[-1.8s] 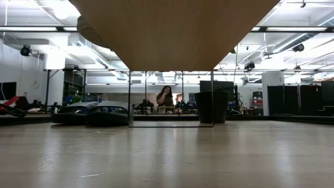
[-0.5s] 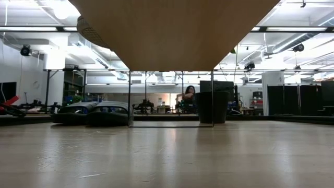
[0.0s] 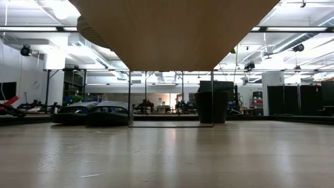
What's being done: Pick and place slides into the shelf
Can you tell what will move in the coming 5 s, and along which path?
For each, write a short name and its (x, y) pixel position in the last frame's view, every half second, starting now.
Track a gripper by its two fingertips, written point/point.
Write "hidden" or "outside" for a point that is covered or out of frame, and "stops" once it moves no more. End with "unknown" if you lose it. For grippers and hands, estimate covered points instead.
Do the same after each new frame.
white sneaker with patterned sole: (130, 29) (130, 29) (130, 29) (130, 29) (129, 29) (129, 28) (129, 28) (129, 28) (128, 27) (128, 27) (123, 21)
right gripper: outside (214, 17)/(214, 10) (213, 22)/(213, 16) (211, 29)/(211, 22) (209, 33)/(209, 27) (206, 37)/(206, 31) (205, 41)/(205, 35) (205, 42)/(205, 36) (205, 44)/(205, 38) (205, 46)/(205, 40) (207, 48)/(207, 42)

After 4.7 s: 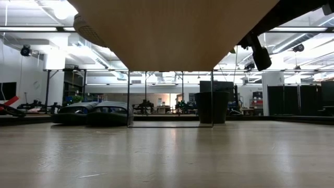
white sneaker with patterned sole: (127, 27) (120, 17) (117, 13) (117, 13) (117, 13) (117, 13) (117, 13) (117, 13) (117, 13) (117, 13) (110, 12)
right gripper: (205, 47)/(205, 41) (208, 49)/(208, 42) (210, 53)/(208, 40) (216, 62)/(208, 28) (218, 60)/(210, 19) (219, 50)/(215, 12) (223, 40)/(221, 5) (225, 34)/(224, 1) outside outside outside

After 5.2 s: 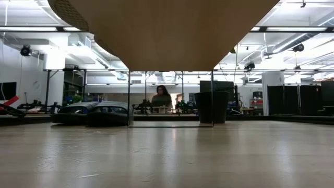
white sneaker with patterned sole: (108, 11) (108, 11) (108, 11) (108, 11) (108, 11) (105, 11) (103, 10) (107, 14) (114, 18) (119, 20) (125, 24)
white sneaker: (144, 41) (144, 41) (144, 41) (144, 41) (144, 41) (144, 41) (144, 41) (144, 41) (145, 42) (146, 42) (151, 43)

